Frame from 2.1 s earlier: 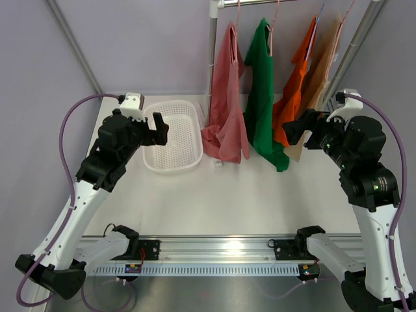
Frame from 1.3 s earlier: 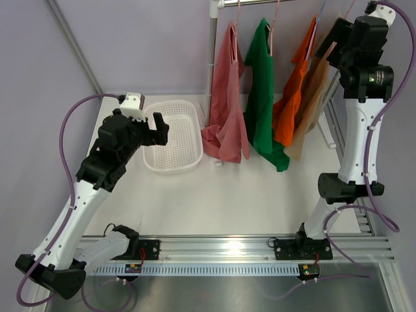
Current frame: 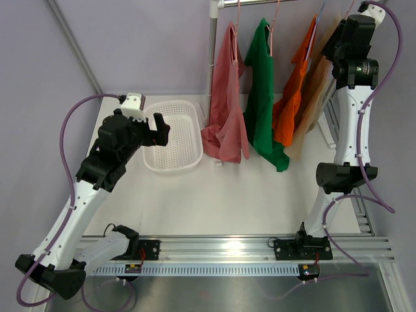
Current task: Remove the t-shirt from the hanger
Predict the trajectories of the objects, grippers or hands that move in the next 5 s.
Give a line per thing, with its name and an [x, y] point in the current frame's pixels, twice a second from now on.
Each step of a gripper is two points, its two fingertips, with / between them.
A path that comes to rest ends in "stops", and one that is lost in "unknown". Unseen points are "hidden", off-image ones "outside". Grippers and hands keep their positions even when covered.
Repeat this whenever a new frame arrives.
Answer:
tan t-shirt: [312, 92] [312, 92] [311, 95] [309, 99] [311, 98] [318, 106] [313, 148] [304, 149] [301, 160] [286, 148] [283, 147]
pink wire hanger: [336, 40] [336, 40] [337, 41] [338, 42] [341, 43] [351, 50] [348, 81] [321, 97] [333, 103] [310, 83] [292, 84]
robot's left gripper: [144, 123]/[169, 126] [145, 123]/[170, 127] [146, 124]/[171, 127] [146, 124]/[171, 127] [146, 124]/[171, 127] [157, 126]/[181, 133] [182, 130]/[203, 146] [189, 122]/[207, 141] [206, 132]/[225, 152] [226, 132]/[247, 152] [243, 124]/[265, 143]
robot's right gripper: [330, 46]/[341, 51] [333, 47]/[338, 49] [335, 46]/[338, 47] [338, 45]/[338, 46] [340, 36]/[341, 36] [354, 55]/[354, 55] [346, 88]/[346, 88] [323, 105]/[324, 105] [332, 110]/[332, 110] [310, 81]/[310, 81] [293, 83]/[293, 83]

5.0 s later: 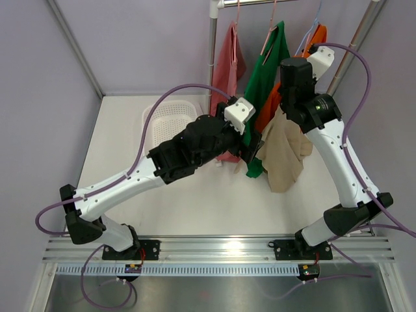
tan t-shirt: [283, 147] [280, 149] [278, 148] [277, 147] [272, 148] [278, 147] [281, 149] [265, 160] [228, 163] [187, 156] [181, 131]
pink wire hanger: [292, 84] [290, 84] [293, 87] [292, 88] [304, 85] [318, 95] [341, 89] [335, 77] [323, 63] [333, 49] [325, 60]
robot's left gripper: [242, 124]/[264, 142] [257, 123]/[277, 142] [269, 131]/[275, 137] [275, 141]/[275, 142] [261, 151]/[261, 151] [273, 152]/[273, 153] [277, 153]/[277, 154] [261, 159]/[261, 160] [199, 108]/[199, 108] [171, 67]/[172, 67] [151, 27]/[151, 27]
robot's right gripper: [293, 83]/[293, 83] [289, 82]/[289, 82] [295, 80]/[295, 80] [295, 80]/[295, 80] [306, 81]/[306, 81] [327, 85]/[327, 85] [355, 85]/[355, 85] [348, 76]/[348, 76] [329, 65]/[329, 65] [338, 42]/[338, 42] [342, 35]/[342, 35]

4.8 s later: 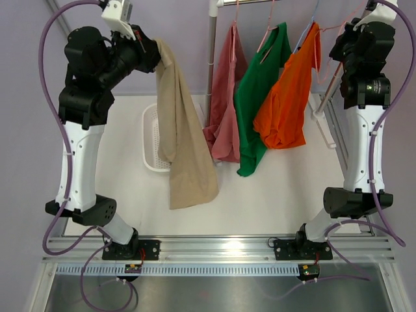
tan t-shirt: [185, 138] [173, 115] [161, 102] [165, 125] [172, 138] [174, 143] stops
pink wire hanger: [330, 43] [315, 95] [306, 127] stops
robot's left gripper: [164, 44]/[165, 45] [137, 2]/[137, 2] outside [150, 62]/[150, 62] [180, 103]/[180, 103] [171, 118]/[187, 113] [161, 112]/[180, 106] [148, 103]/[169, 97] stops
robot's right gripper: [340, 38]/[340, 38] [338, 31]/[338, 31] [332, 56]/[332, 56] [312, 106]/[314, 108] [305, 129]/[309, 141] [299, 133]/[301, 146] [299, 125]/[302, 136] [295, 129]/[299, 139] [295, 128]/[298, 138] [295, 130]/[297, 137] [295, 134]/[295, 137]

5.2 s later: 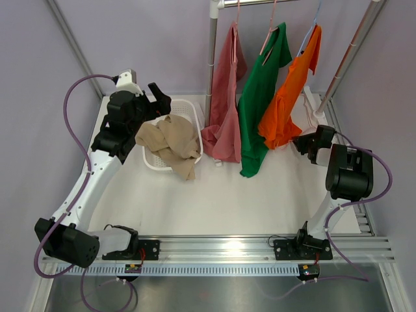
pink wire hanger: [304, 129] [303, 127] [306, 118] [312, 102] [328, 79] [342, 41] [334, 34] [330, 38] [330, 43] [330, 42] [326, 44]
robot's left gripper: [147, 104]/[170, 98] [148, 104]/[170, 98] [148, 104]/[170, 98] [149, 104]/[171, 98] [150, 103]/[172, 98] [147, 101]/[169, 96] [146, 101]/[168, 96] [146, 101]/[168, 96] [147, 101]/[169, 96] [151, 101]/[174, 97] [184, 89]/[208, 97]
robot's right gripper: [294, 138]/[294, 141] [295, 140]/[295, 141] [300, 131]/[300, 131] [305, 120]/[305, 120] [323, 107]/[323, 107] [344, 61]/[344, 61] [333, 51]/[333, 51] [325, 64]/[325, 64] [324, 69]/[343, 72] [344, 42]/[363, 50] [305, 49]/[317, 56]

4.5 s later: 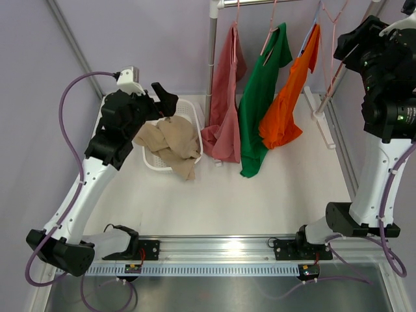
pink wire hanger: [330, 42] [325, 44] [321, 45] [318, 45] [317, 44] [320, 44] [322, 44] [325, 44] [328, 44] [328, 43] [327, 40]
orange t-shirt: [287, 97] [286, 97] [286, 97] [285, 97] [286, 97] [287, 97] [290, 97] [292, 96] [294, 95] [299, 87] [291, 105]
blue wire hanger: [308, 40] [308, 40] [307, 40] [307, 40] [308, 40] [309, 39] [311, 38] [314, 38] [316, 37] [322, 35] [311, 56]
robot's left gripper: [154, 99]/[177, 97] [190, 88]/[213, 98] [218, 96]/[239, 115] [230, 95]/[250, 116] [234, 99]/[253, 119] [234, 99]/[253, 119] [235, 99]/[253, 120] [235, 99]/[253, 120] [235, 100]/[254, 121] [239, 102]/[257, 124] [252, 117]/[269, 141]
robot's right gripper: [341, 37]/[359, 45] [303, 49]/[315, 56] [297, 47]/[308, 54] [289, 42]/[297, 46] [298, 42]/[306, 47] [303, 43]/[310, 47] [307, 44]/[312, 46] [309, 45]/[309, 45] [312, 43]/[312, 43] [321, 35]/[321, 35] [307, 74]/[307, 74]

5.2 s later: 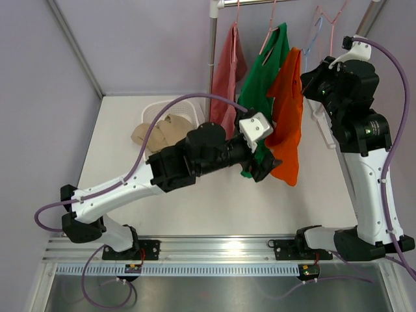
pink wire hanger: [326, 38] [328, 38] [327, 37] [326, 37] [328, 40] [326, 38] [326, 36] [321, 34] [317, 34] [315, 34] [323, 32]
orange t-shirt: [286, 114] [285, 116] [285, 113] [282, 114] [273, 132] [274, 131] [271, 151] [269, 159] [206, 183] [173, 145] [170, 130]
blue wire hanger: [305, 69] [297, 70] [296, 67] [295, 66] [287, 65] [292, 69] [312, 88] [310, 71] [309, 58] [308, 47] [304, 50]
robot's left gripper: [264, 133]/[282, 160] [270, 146]/[291, 172] [267, 141]/[287, 163] [281, 147]/[281, 147] [247, 156]/[247, 156] [254, 172]/[255, 172] [272, 116]/[272, 116] [269, 155]/[269, 155] [195, 126]/[195, 127] [168, 74]/[168, 74] [162, 50]/[162, 50]
robot's right gripper: [304, 76]/[304, 76] [296, 77]/[296, 77] [295, 73]/[295, 73] [295, 73]/[295, 73] [287, 64]/[287, 64] [299, 50]/[299, 50] [323, 71]/[323, 71] [319, 51]/[319, 51] [315, 40]/[315, 40] [319, 23]/[319, 23] [307, 36]/[307, 36]

